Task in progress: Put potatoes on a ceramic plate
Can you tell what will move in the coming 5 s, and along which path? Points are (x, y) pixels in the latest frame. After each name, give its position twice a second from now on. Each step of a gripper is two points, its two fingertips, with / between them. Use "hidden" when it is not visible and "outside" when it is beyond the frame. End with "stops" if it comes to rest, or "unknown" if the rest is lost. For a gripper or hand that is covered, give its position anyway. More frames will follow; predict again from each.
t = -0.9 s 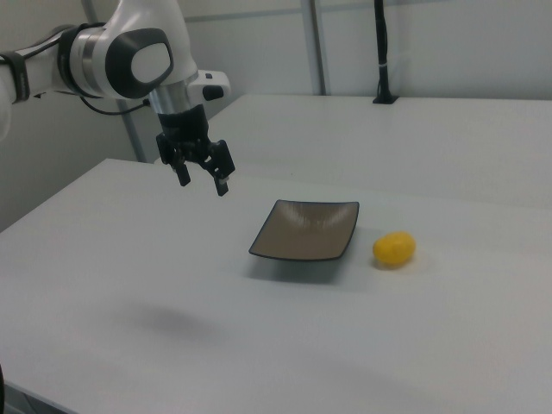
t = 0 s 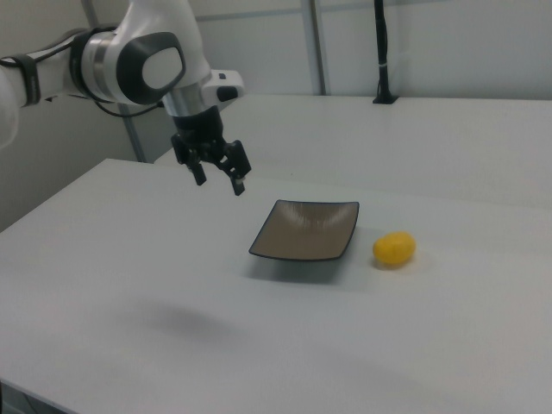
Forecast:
yellow potato: (394, 248) (394, 248) (394, 248) (394, 248) (394, 248) (394, 249) (398, 251) (388, 242) (363, 223) (337, 215) (314, 231)
gripper: (241, 192)/(206, 184) (293, 187)/(268, 169) (343, 199)/(331, 171) (386, 212)/(374, 182) (397, 239)/(385, 210) (402, 256)/(390, 229) (412, 266)/(402, 245) (418, 252)/(408, 232) (397, 211)/(388, 191) (341, 225)/(331, 209) (332, 229)/(318, 210)

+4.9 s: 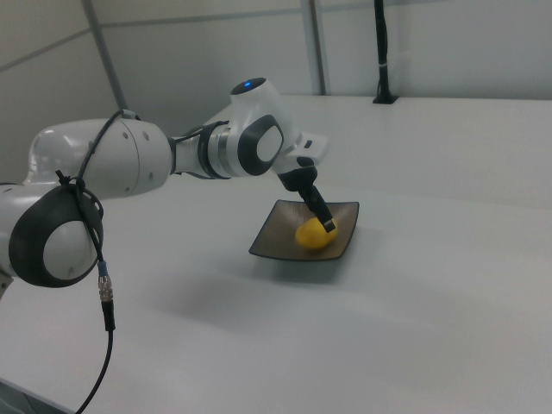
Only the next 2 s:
yellow potato: (317, 233) (306, 226) (302, 224) stops
gripper: (332, 229)/(319, 212) (327, 236)/(313, 219) (302, 213)/(279, 202) (239, 222)/(208, 218) (221, 209)/(189, 196)

